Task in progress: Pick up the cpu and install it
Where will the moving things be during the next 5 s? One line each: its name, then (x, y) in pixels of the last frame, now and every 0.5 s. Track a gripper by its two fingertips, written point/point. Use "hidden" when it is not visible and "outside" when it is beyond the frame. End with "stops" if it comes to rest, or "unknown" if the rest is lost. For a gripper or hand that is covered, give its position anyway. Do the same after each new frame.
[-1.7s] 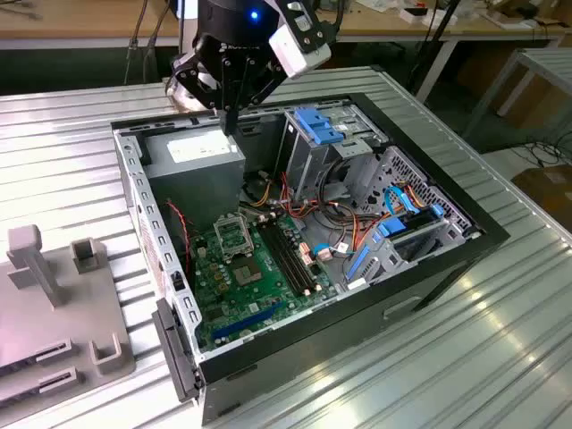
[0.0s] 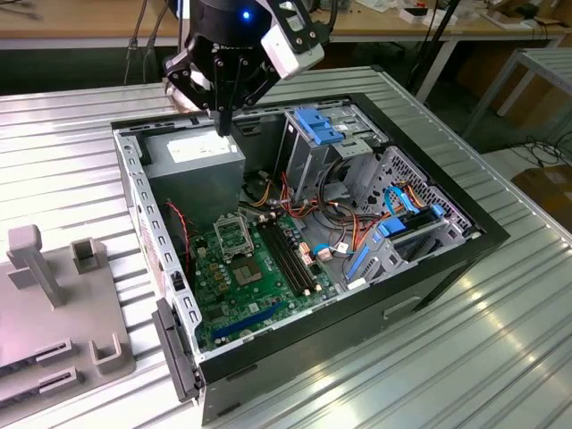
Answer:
gripper: (223, 131)/(223, 131) (220, 131)/(220, 132) (218, 132)/(218, 132) (216, 132)/(216, 132) (215, 132)/(214, 133) (213, 133)/(212, 133) (210, 133)/(210, 133) (208, 134)/(208, 134) (207, 134)/(206, 134) stops

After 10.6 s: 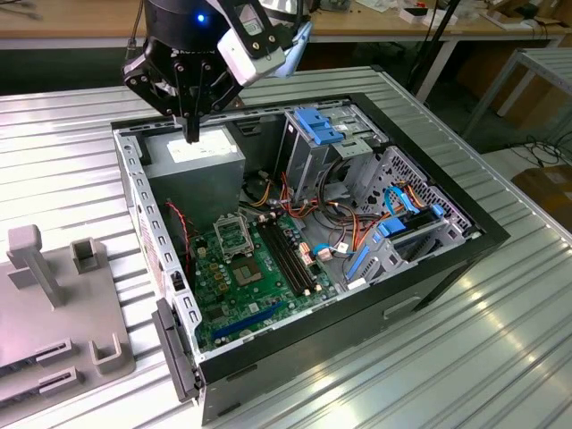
gripper: (191, 137)/(191, 137) (190, 138)/(190, 138) (189, 138)/(188, 138) (188, 138)/(187, 138) (187, 138)/(186, 139) (186, 139)/(185, 139) (185, 139)/(184, 139) (184, 139)/(183, 139) stops

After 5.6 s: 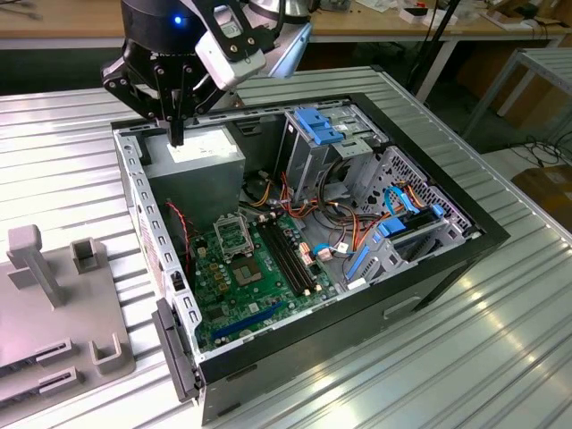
gripper: (176, 141)/(176, 141) (173, 141)/(173, 141) (171, 142)/(170, 142) (168, 142)/(168, 142) (166, 143)/(165, 143) (164, 143)/(163, 143) (162, 143)/(161, 143) (159, 144)/(159, 144) (157, 144)/(157, 144) stops

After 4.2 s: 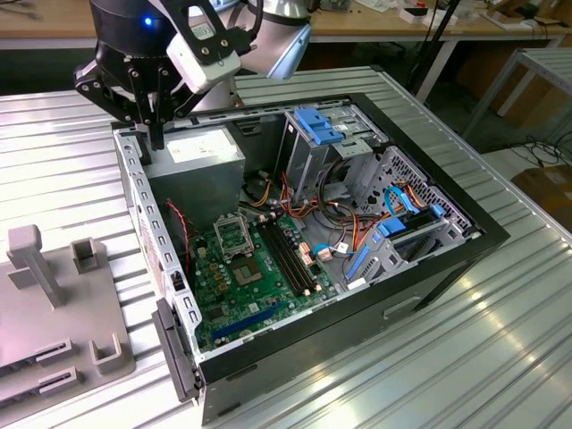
gripper: (156, 144)/(156, 144) (155, 145)/(154, 145) (152, 145)/(152, 145) (150, 146)/(149, 146) (147, 146)/(147, 146) (145, 146)/(145, 147) (143, 147)/(142, 147) (140, 147)/(140, 148) (138, 148)/(138, 148) (136, 148)/(136, 148) (133, 149)/(133, 149)

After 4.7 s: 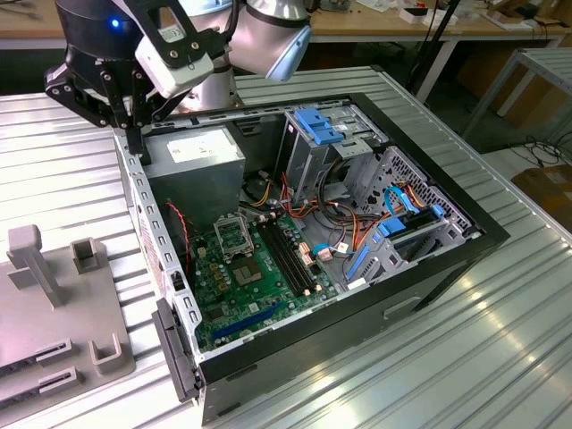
gripper: (135, 148)/(135, 149) (132, 149)/(132, 149) (130, 149)/(130, 149) (128, 150)/(128, 150) (126, 150)/(126, 150) (124, 151)/(123, 151) (121, 151)/(121, 151) (117, 152)/(116, 152) (114, 152)/(113, 152) (111, 153)/(110, 153) (108, 153)/(108, 153)

